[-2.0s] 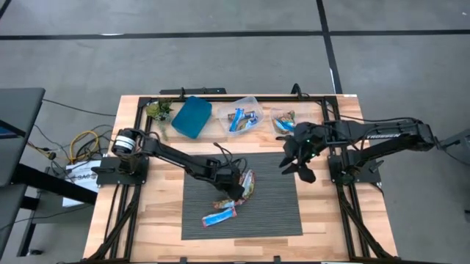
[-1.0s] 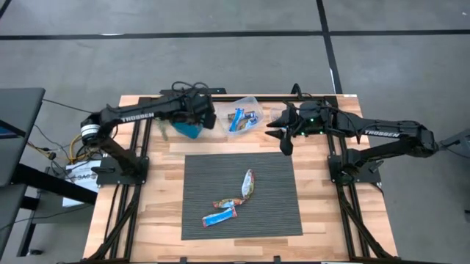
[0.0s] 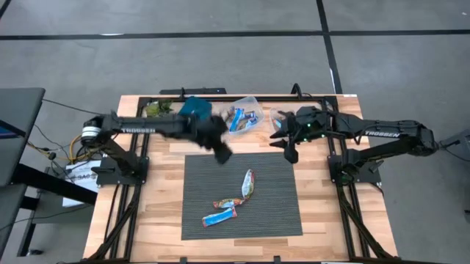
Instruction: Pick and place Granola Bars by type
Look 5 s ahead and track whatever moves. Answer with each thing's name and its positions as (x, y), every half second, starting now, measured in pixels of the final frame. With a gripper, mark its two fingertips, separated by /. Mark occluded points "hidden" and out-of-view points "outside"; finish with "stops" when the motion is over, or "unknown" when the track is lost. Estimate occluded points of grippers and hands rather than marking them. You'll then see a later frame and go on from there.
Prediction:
multicolored granola bar: (228, 204) (228, 204) (228, 204) (230, 200) hidden hidden hidden (194, 121) stops
robot's left gripper: (226, 146)/(229, 149) (225, 193)/(225, 198) (222, 200)/(223, 205) (223, 204)/(223, 205) (228, 176)/(228, 176) (193, 121)/(193, 121) (186, 115)/(189, 116) (201, 116)/(207, 119) (222, 169)/(223, 175) (217, 207)/(217, 213) (222, 218)/(223, 223)
robot's right gripper: (269, 144)/(270, 138) (272, 154)/(271, 148) (272, 154)/(271, 148) (278, 170)/(275, 164) (274, 161)/(272, 156) (264, 133)/(265, 127) (267, 127)/(269, 122) (267, 131)/(269, 126) (274, 159)/(272, 153) (279, 172)/(276, 167) (280, 173)/(278, 168)

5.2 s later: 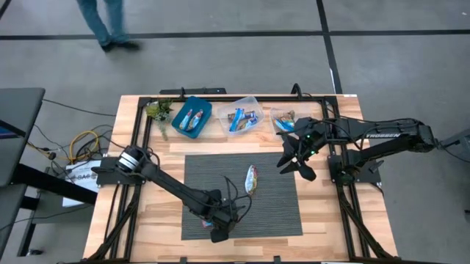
blue granola bar: (220, 218) (220, 213) (222, 203) (208, 146) (203, 130) (201, 125) stops
robot's left gripper: (223, 217)/(223, 222) (222, 220)/(222, 220) (227, 203)/(227, 203) (210, 143)/(210, 143) (199, 104)/(199, 104) (192, 99)/(193, 100) (212, 111)/(216, 113) (236, 152)/(239, 154) (236, 157)/(238, 160) (224, 159)/(224, 159) (199, 156)/(199, 156)
robot's right gripper: (280, 173)/(278, 168) (280, 173)/(277, 168) (280, 173)/(277, 168) (276, 166)/(275, 160) (265, 131)/(266, 125) (266, 130)/(268, 124) (265, 135)/(266, 129) (271, 143)/(272, 137) (264, 161)/(266, 157) (254, 171)/(258, 167) (248, 172)/(251, 171)

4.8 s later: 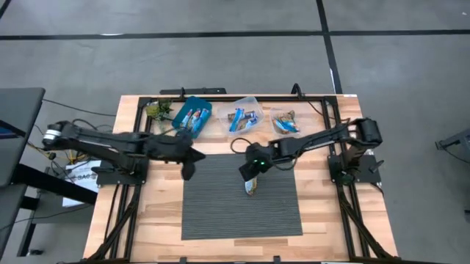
white multicolored granola bar: (251, 180) (252, 179) (252, 178) (250, 175) (236, 165) (221, 149) (213, 136) (211, 135) (199, 119) (191, 111) (194, 121)
robot's left gripper: (207, 156)/(207, 156) (195, 157)/(195, 157) (195, 160)/(195, 161) (194, 161)/(194, 162) (194, 160)/(194, 161) (194, 148)/(196, 152) (211, 138)/(213, 142) (213, 133)/(215, 135) (206, 126)/(207, 127) (189, 116)/(191, 117) (191, 118)/(195, 120)
robot's right gripper: (249, 172)/(252, 170) (249, 167)/(253, 165) (252, 165)/(260, 161) (251, 170)/(259, 167) (247, 170)/(248, 169) (219, 139)/(219, 139) (209, 121)/(209, 121) (209, 122)/(209, 122) (214, 126)/(214, 124) (228, 127)/(229, 124) (230, 136)/(231, 133)

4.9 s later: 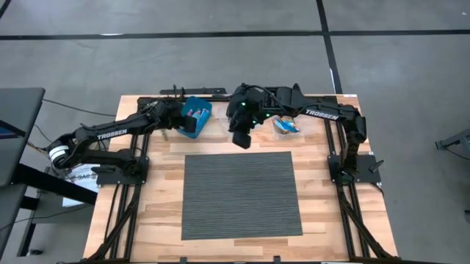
robot's left gripper: (190, 118)/(194, 120) (195, 118)/(200, 119) (207, 115)/(210, 117) (210, 114)/(213, 117) (219, 143)/(221, 148) (219, 146)/(220, 152) (220, 144)/(221, 150) (220, 149)/(220, 155) (216, 162)/(216, 169) (192, 176)/(189, 182) (183, 176)/(180, 183)
robot's right gripper: (229, 131)/(230, 128) (245, 143)/(245, 140) (270, 144)/(270, 141) (267, 137)/(266, 135) (283, 155)/(282, 152) (299, 161)/(298, 157) (305, 161)/(304, 157) (297, 165)/(296, 162) (294, 159)/(294, 156) stops

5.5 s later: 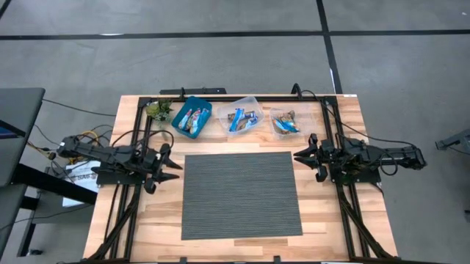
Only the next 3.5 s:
robot's left gripper: (182, 170)/(180, 177) (183, 163)/(181, 171) (184, 158)/(183, 166) stops

